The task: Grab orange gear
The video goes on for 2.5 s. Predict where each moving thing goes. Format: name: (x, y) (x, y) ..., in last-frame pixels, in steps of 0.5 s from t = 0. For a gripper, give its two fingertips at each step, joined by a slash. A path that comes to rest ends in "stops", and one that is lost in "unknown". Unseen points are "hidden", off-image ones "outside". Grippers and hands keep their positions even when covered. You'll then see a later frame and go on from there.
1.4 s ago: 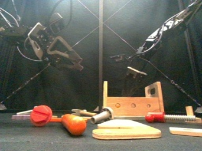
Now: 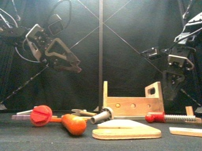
robot's right gripper: (164, 93)/(168, 94) (160, 100)/(166, 102) (165, 110)/(170, 110) (170, 114)/(175, 114) (168, 115)/(173, 115) (166, 114)/(171, 113)

